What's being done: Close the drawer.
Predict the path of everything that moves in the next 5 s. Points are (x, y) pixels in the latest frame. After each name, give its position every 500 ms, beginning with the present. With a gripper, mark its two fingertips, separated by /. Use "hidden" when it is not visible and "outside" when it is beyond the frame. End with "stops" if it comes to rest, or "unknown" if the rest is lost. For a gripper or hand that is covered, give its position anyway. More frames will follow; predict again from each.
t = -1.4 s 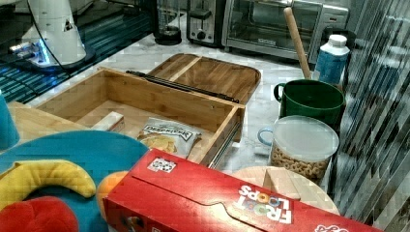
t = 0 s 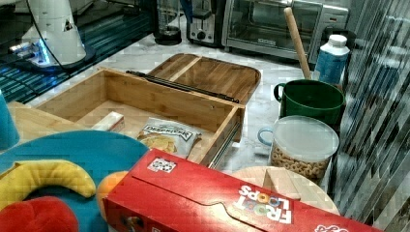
wooden drawer with black handle: (144, 120) (144, 120) (144, 120) (144, 120) (144, 120) (134, 129) (116, 144) (87, 170) (76, 179) (73, 181) (73, 181)
robot gripper: (190, 22)/(215, 17) (198, 37)/(209, 35) (197, 52)/(201, 52) (184, 68)/(188, 69) (171, 85)/(175, 85) (165, 93)/(170, 94) (154, 107)/(159, 108) (135, 129)/(141, 130) (131, 139)/(137, 141) (133, 143)/(139, 144) (136, 144)/(142, 145)

